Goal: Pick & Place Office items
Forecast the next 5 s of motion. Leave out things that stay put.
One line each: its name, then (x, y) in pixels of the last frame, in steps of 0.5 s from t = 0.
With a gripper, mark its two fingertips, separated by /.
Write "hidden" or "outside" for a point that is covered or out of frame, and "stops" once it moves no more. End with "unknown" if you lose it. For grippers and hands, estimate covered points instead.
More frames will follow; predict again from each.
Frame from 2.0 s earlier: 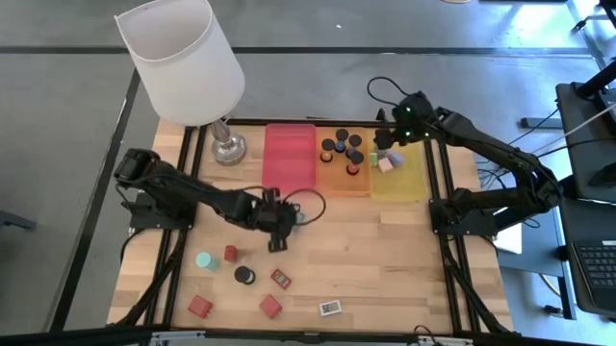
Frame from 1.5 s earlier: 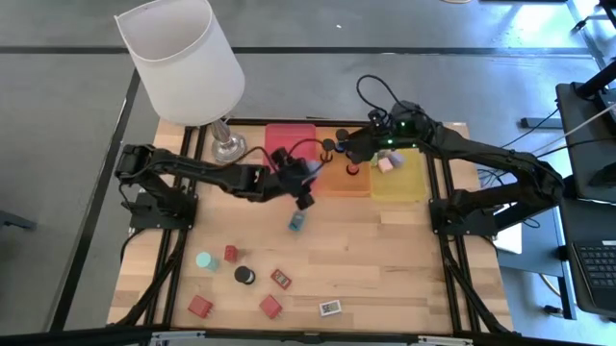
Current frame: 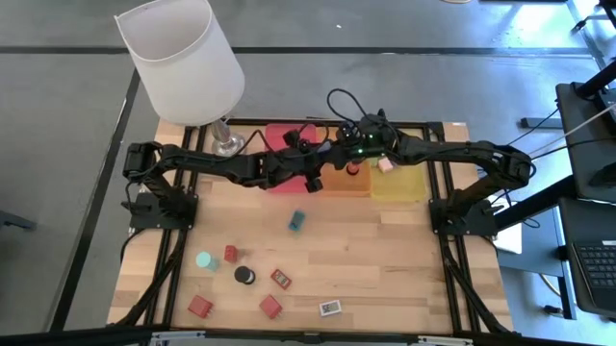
purple stamp: (324, 148) (354, 147) (383, 146) (388, 147) (394, 145) stops
robot's left gripper: (321, 144)/(327, 158) (320, 142)/(330, 159) (317, 145)/(329, 159) (315, 143)/(328, 157) (315, 143)/(328, 157) (316, 152)/(328, 164) (277, 206)/(289, 215) (241, 235)/(258, 235) (227, 243)/(247, 244) (223, 249)/(242, 252) (238, 252)/(245, 253)
robot's right gripper: (315, 154)/(318, 151) (328, 150)/(330, 147) (388, 155)/(393, 151) (400, 148)/(406, 145) (397, 148)/(405, 143) (398, 141)/(412, 132) (402, 114)/(417, 106) (403, 110)/(418, 103) (396, 113)/(410, 105) stops

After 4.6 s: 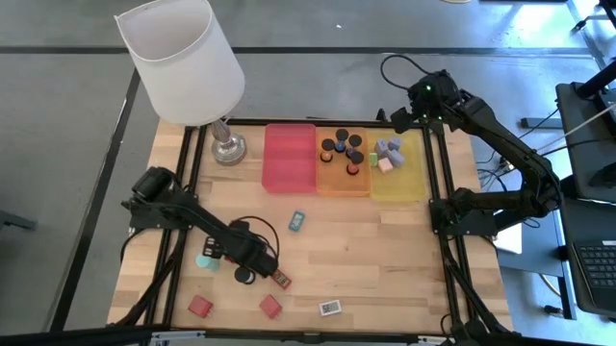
red stamp: (231, 254) hidden (287, 175) (317, 139) (324, 132) (325, 132) (326, 133) (325, 136) (371, 150) (385, 162) hidden
robot's left gripper: (223, 251)/(242, 254) (245, 241)/(252, 242) (288, 170)/(294, 173) (314, 129)/(319, 134) (325, 130)/(330, 135) (329, 137)/(333, 143) (328, 130)/(332, 137) (325, 126)/(334, 138) (313, 131)/(327, 141) stops
robot's right gripper: (396, 113)/(410, 105) (393, 115)/(407, 107) (361, 133)/(363, 122) (354, 147)/(346, 130) (337, 140)/(332, 124) (335, 138)/(330, 121) (335, 140)/(331, 128) (336, 136)/(334, 129) (370, 152)/(372, 147) (386, 172)/(391, 169) (384, 174)/(389, 171)

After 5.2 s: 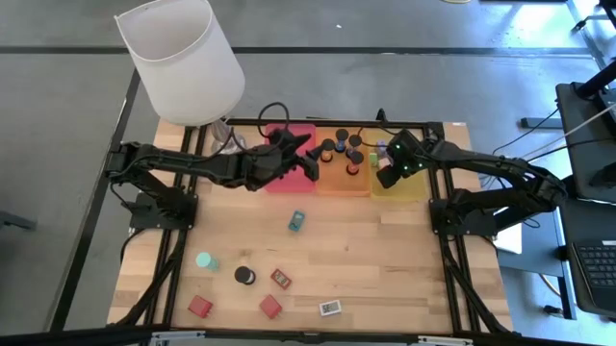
mint green hourglass: (207, 261) (207, 261) (207, 261) (207, 261) hidden hidden hidden hidden hidden hidden (300, 153)
robot's left gripper: (311, 135)/(324, 144) (317, 158)/(328, 167) (290, 215)/(299, 224) (232, 233)/(247, 237) (200, 252)/(218, 253) (197, 254)/(215, 256) (196, 255)/(213, 256) (199, 261)/(215, 262) (207, 255)/(221, 255) (249, 189)/(259, 189) (289, 155)/(298, 157)
robot's right gripper: (384, 176)/(389, 173) (380, 174)/(388, 170) (374, 158)/(381, 153) (369, 137)/(376, 131) (368, 137)/(375, 131) (368, 136)/(375, 130) (368, 136)/(375, 130) (368, 136)/(375, 130) (368, 136)/(375, 130) (354, 146)/(357, 139) (341, 143)/(341, 129)

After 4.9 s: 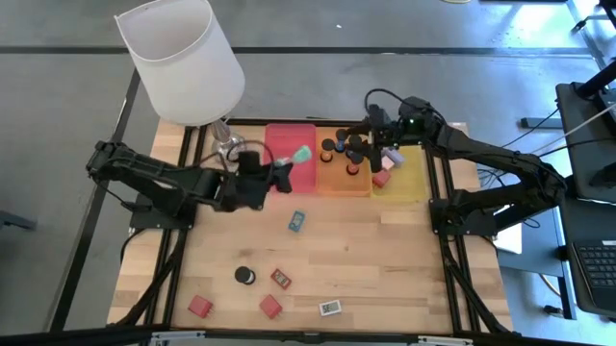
mint green hourglass: (293, 159) (314, 140) (328, 142) (335, 146) (336, 147) (335, 148) (338, 151) (343, 157) (339, 157) (336, 160) (337, 163)
robot's left gripper: (282, 161)/(292, 163) (303, 139)/(309, 143) (320, 145)/(324, 151) (324, 146)/(328, 151) (324, 147)/(328, 153) (323, 145)/(328, 152) (310, 136)/(322, 143) stops
robot's right gripper: (342, 145)/(343, 133) (338, 152)/(337, 125) (340, 154)/(336, 128) (341, 160)/(334, 137) (340, 155)/(336, 141) (339, 154)/(336, 142) (342, 161)/(342, 152) (345, 160)/(352, 154) (337, 159)/(343, 151) (335, 164)/(340, 155) (337, 165)/(342, 155)

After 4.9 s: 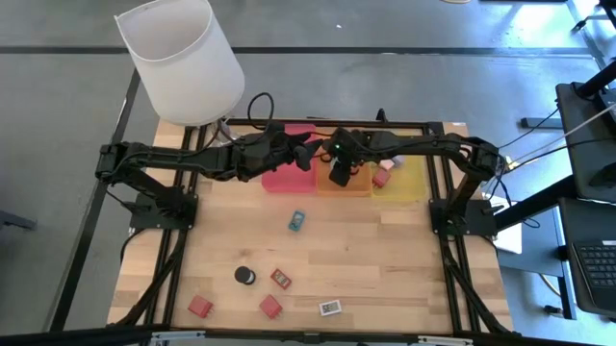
small teal rectangular eraser: (296, 221) (296, 221) (296, 221) (296, 221) (296, 221) hidden (296, 221) (296, 221) (296, 221) (298, 219) (295, 181)
robot's left gripper: (311, 134)/(322, 139) (312, 135)/(323, 141) (312, 135)/(323, 141) (316, 143)/(326, 149) (300, 183)/(311, 192) (293, 216)/(306, 227) (292, 213)/(305, 223) (290, 213)/(302, 225) (287, 220)/(299, 230) (291, 220)/(299, 225) (292, 179)/(300, 183)
robot's right gripper: (337, 165)/(341, 156) (338, 166)/(342, 156) (338, 167)/(342, 155) (338, 155)/(345, 139) stops

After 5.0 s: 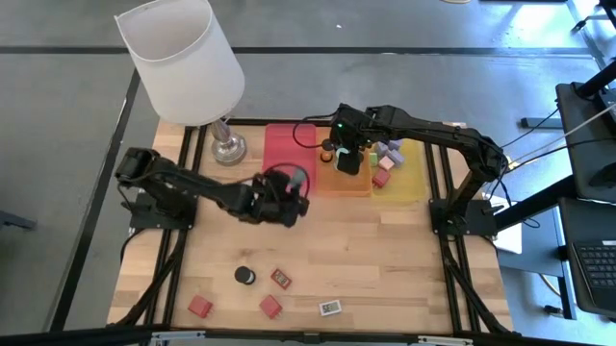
small teal rectangular eraser: (295, 181) hidden hidden hidden hidden hidden (292, 164) stops
robot's left gripper: (292, 179)/(300, 183) (289, 160)/(298, 161) (285, 165)/(293, 166) (287, 166)/(298, 168) (296, 165)/(307, 167) (291, 191)/(302, 195) (291, 216)/(301, 223) (246, 252)/(256, 261) (239, 255)/(252, 266) (234, 261)/(249, 272) (238, 269)/(253, 279)
robot's right gripper: (341, 156)/(346, 139) (342, 156)/(346, 139) (341, 156)/(346, 139) (342, 156)/(346, 139) (342, 156)/(346, 139) (346, 159)/(350, 141) (340, 157)/(345, 140) (334, 168)/(342, 153) (331, 174)/(340, 161) stops

